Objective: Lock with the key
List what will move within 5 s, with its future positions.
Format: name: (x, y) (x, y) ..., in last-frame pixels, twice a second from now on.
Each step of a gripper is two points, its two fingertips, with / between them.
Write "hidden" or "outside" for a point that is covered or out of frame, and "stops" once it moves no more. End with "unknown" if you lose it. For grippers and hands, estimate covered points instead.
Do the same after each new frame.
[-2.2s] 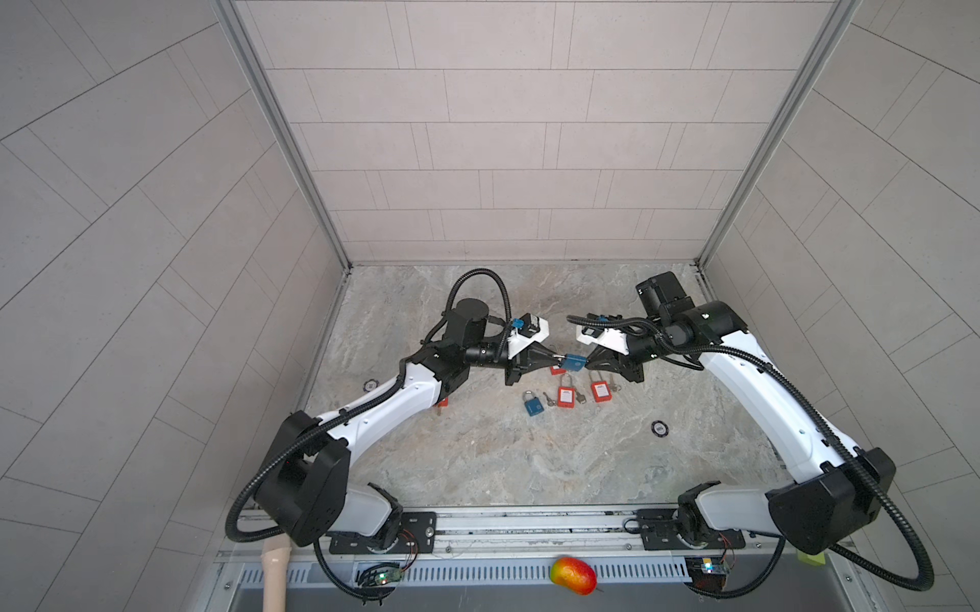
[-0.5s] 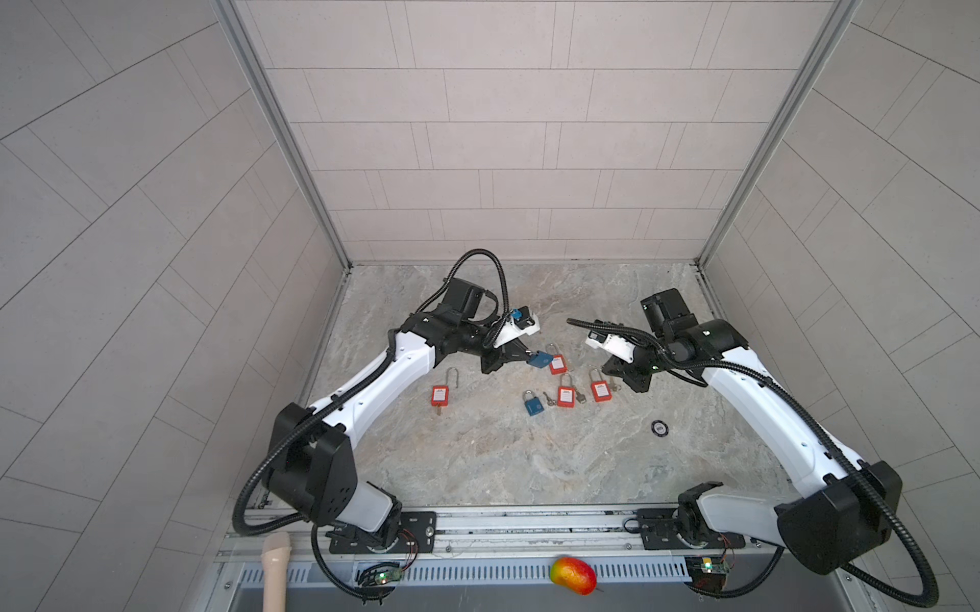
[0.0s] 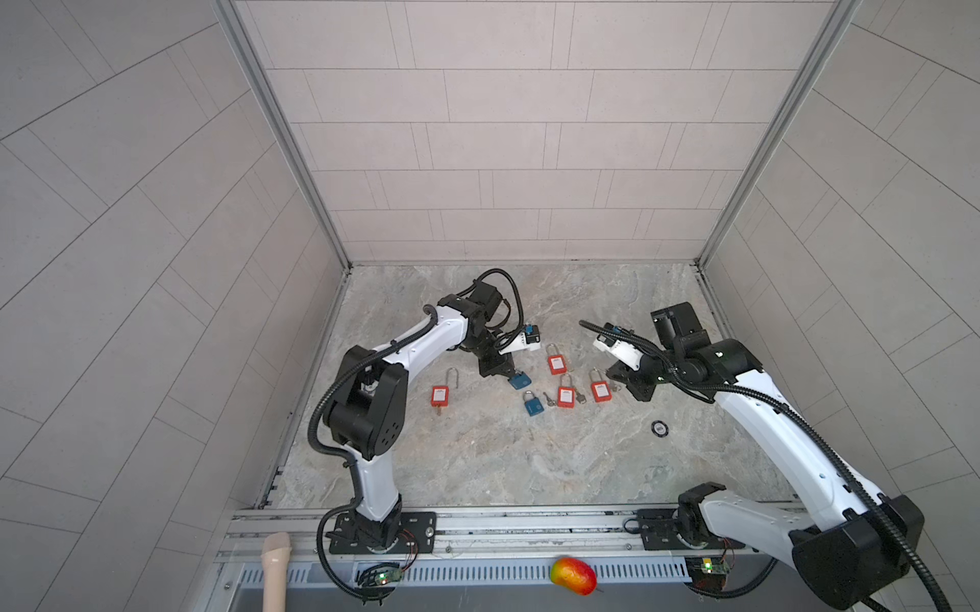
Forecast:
left gripper: (511, 375)/(516, 370) (511, 375)/(518, 370) (518, 370)/(524, 367) (518, 366)/(527, 362) (510, 358)/(526, 349) (495, 353)/(507, 334) (496, 365)/(504, 343) (501, 372)/(507, 351) (508, 377)/(513, 356) (514, 380)/(519, 359) (507, 373)/(513, 352)
right gripper: (605, 375)/(608, 370) (603, 375)/(606, 370) (598, 377)/(601, 372) (594, 378)/(597, 373) (588, 378)/(589, 368) (566, 369)/(559, 346) (536, 369)/(532, 346) (530, 372)/(527, 350) (534, 368)/(531, 345) (545, 357)/(542, 332) (547, 358)/(544, 334)

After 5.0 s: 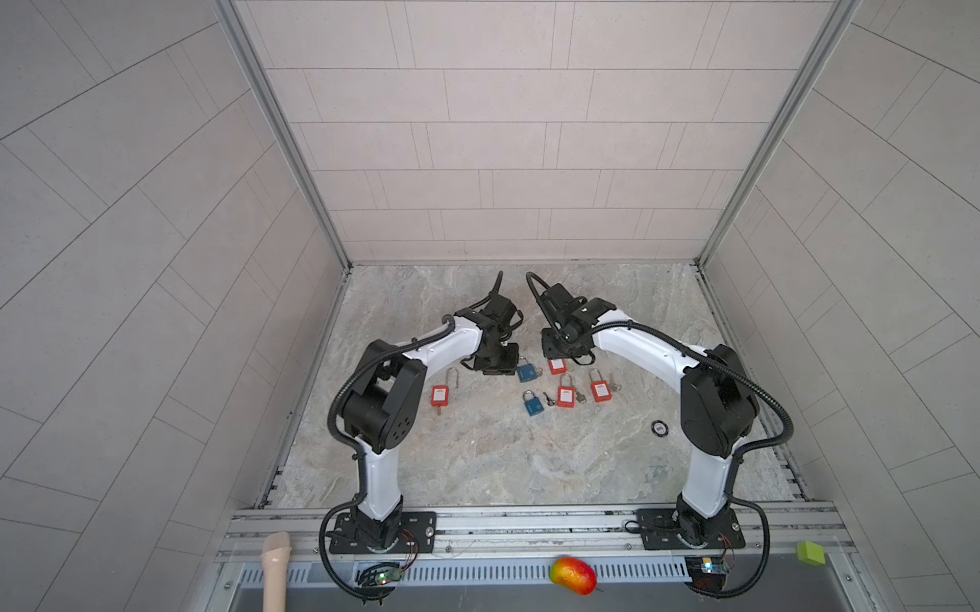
red padlock: (443, 392) (443, 392) (443, 392) (445, 393) (451, 391) (467, 382) (465, 381) hidden hidden (470, 373) (513, 357)
left gripper: (511, 373)/(518, 352) (438, 370)/(443, 347) (436, 386)/(438, 363) (448, 391)/(448, 369) (462, 391)/(459, 371) (465, 371)/(458, 352) (415, 341)/(407, 319) (404, 338)/(395, 317) (404, 339)/(395, 318) (409, 342)/(407, 322) (470, 355)/(457, 338)
right gripper: (547, 358)/(544, 334) (548, 358)/(545, 334) (550, 361)/(547, 339) (553, 360)/(549, 339) (551, 360)/(545, 337) (526, 365)/(516, 341) (481, 388)/(466, 371) (470, 393)/(455, 378) (470, 395)/(455, 379) (477, 385)/(467, 371) (523, 369)/(520, 355)

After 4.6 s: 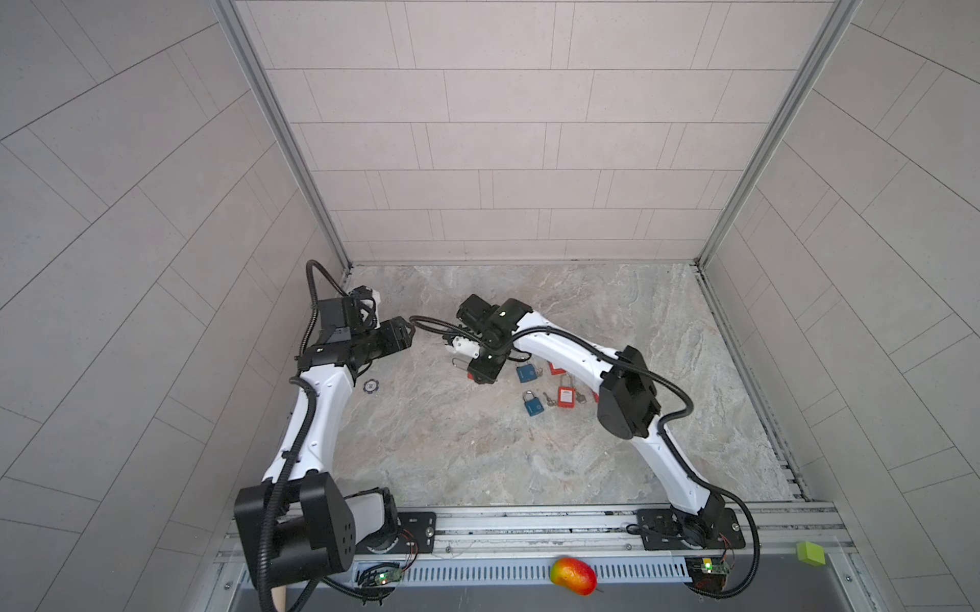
red padlock: (470, 373) (524, 353) (539, 369) (540, 368) (547, 366) (558, 363) (562, 364) (564, 366) (569, 369) (577, 370) (578, 369)
left gripper: (410, 343)/(410, 323) (485, 358)/(469, 341) (510, 366)/(502, 347) (516, 367)/(514, 355) (525, 364)/(523, 359) (537, 365)/(535, 360) (541, 367)/(540, 363) (550, 370)/(549, 364) (557, 372)/(556, 367) stops
right gripper: (479, 382)/(470, 369) (534, 366)/(533, 352) (548, 381)/(548, 366) (549, 380)/(549, 365) (557, 376)/(557, 362) (568, 372)/(568, 358) (570, 374)/(571, 360) (570, 376)/(573, 361) (572, 375)/(576, 363) (603, 375)/(606, 370) (602, 374)/(604, 369)

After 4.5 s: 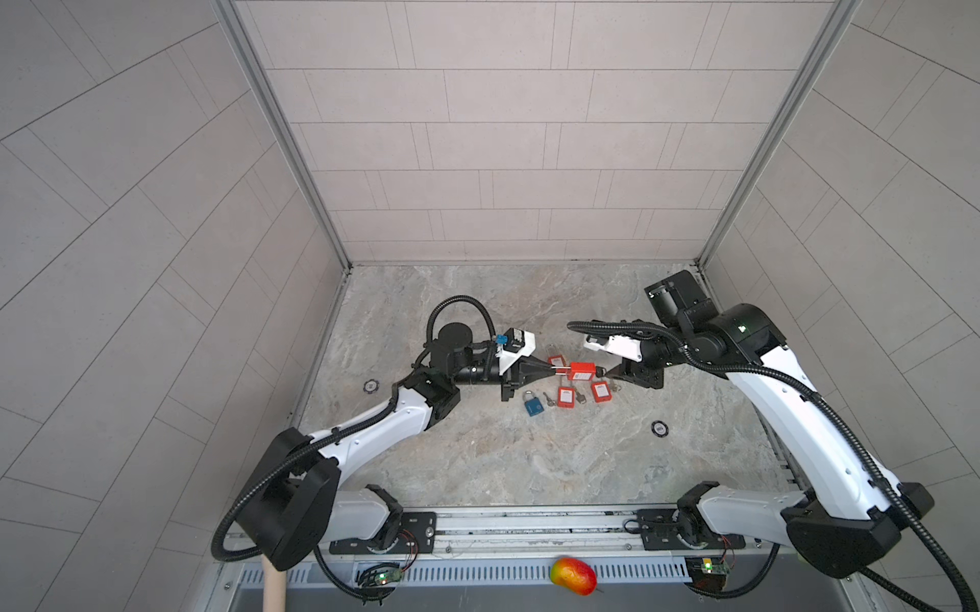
red padlock: (577, 370) (578, 369) (579, 368) (580, 367) (578, 370) (576, 372) (574, 375) (576, 355) (588, 351) stops
left gripper: (557, 372)/(556, 367) (559, 370)/(557, 366) (560, 369)/(559, 364) (562, 367)/(560, 363) (560, 368)/(559, 363) (559, 368)/(557, 364) (557, 369)/(556, 364) (559, 348)/(557, 344) (575, 343)/(577, 339) stops
right gripper: (603, 375)/(606, 370) (602, 374)/(604, 369) (600, 373)/(602, 367) (599, 372)/(600, 366) (598, 376)/(599, 370) (597, 380)/(598, 374) (596, 384)/(597, 378) (612, 383)/(615, 377) (627, 380)/(620, 364) (620, 374)/(611, 356) (613, 372)/(605, 353)

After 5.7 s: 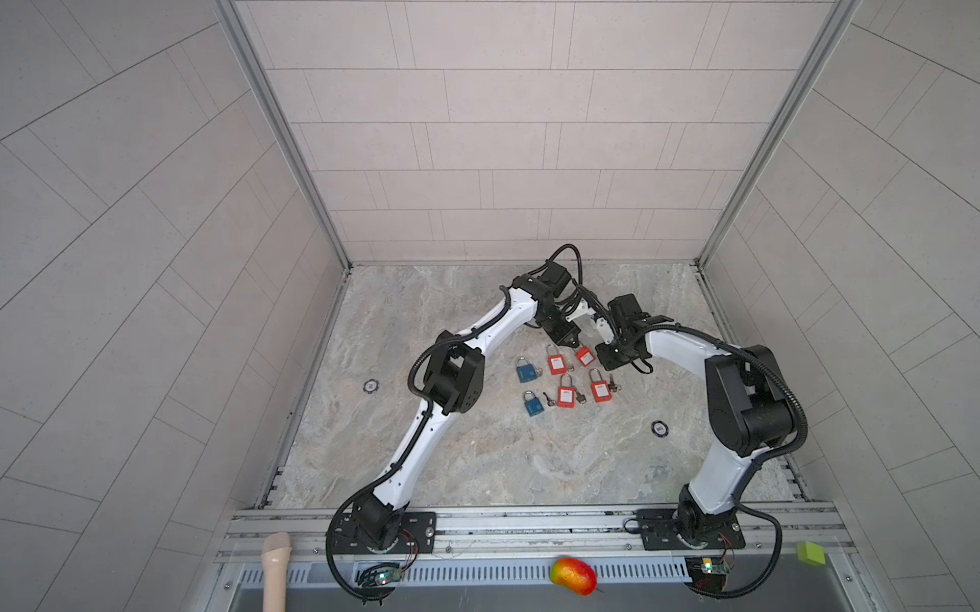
left gripper: (574, 347)/(580, 343) (579, 349)/(583, 343) (578, 348)/(583, 343) (577, 345)/(582, 340) (576, 344)/(582, 338) (578, 345)/(583, 339) (579, 346)/(583, 340) (549, 323)/(557, 307) (516, 314)/(526, 291) (484, 336)/(495, 310) (464, 349)/(472, 320)
right gripper: (605, 369)/(597, 350) (604, 374)/(596, 358) (597, 376)/(588, 363) (593, 374)/(584, 362) (591, 372)/(582, 360) (593, 376)/(584, 363) (594, 379)/(585, 366) (591, 371)/(581, 355) (586, 366)/(576, 347) (578, 368)/(569, 348) (575, 365)/(566, 342)

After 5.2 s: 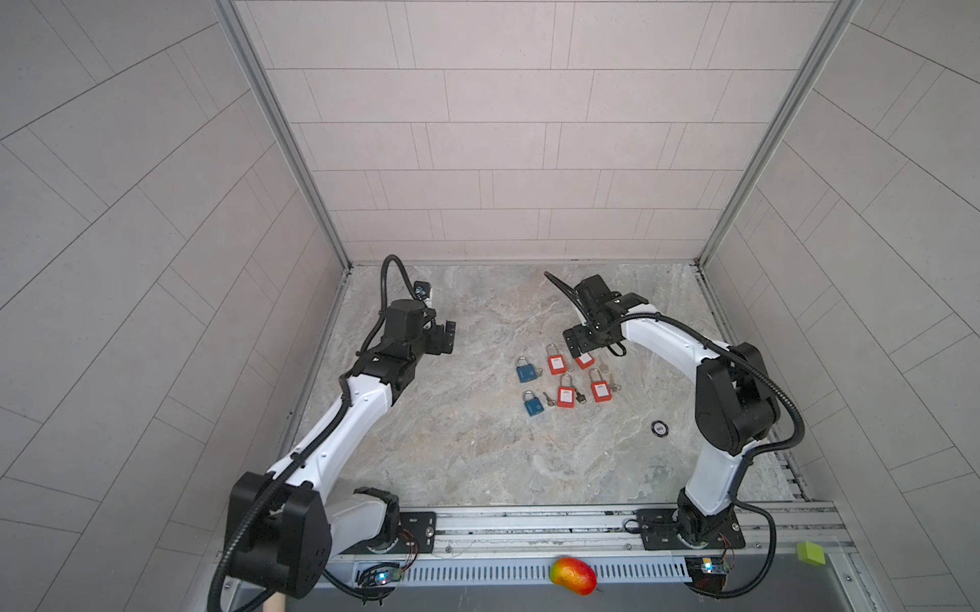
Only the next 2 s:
left gripper: (450, 353)/(455, 323) (423, 375)/(423, 346) (429, 382)/(427, 355) (429, 373)/(428, 345) (430, 373)/(429, 346)
right gripper: (573, 356)/(563, 334) (617, 358)/(612, 332) (628, 375)/(626, 350) stops

